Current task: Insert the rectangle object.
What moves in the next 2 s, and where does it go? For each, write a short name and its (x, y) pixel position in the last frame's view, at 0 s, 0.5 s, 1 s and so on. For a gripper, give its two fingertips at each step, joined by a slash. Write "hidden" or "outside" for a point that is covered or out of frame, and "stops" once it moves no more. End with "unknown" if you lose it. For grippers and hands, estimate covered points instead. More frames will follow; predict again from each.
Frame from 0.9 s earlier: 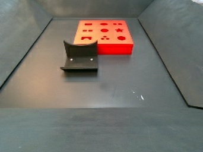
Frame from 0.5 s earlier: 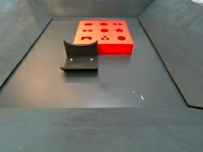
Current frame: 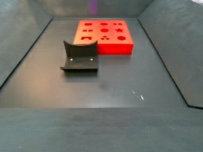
purple rectangular block: (93, 4) (87, 10) (87, 13) (89, 16) (90, 18)
robot gripper: outside (82, 4)/(92, 5) (82, 8)/(92, 9) (84, 12)/(94, 13) (86, 15)/(95, 15)

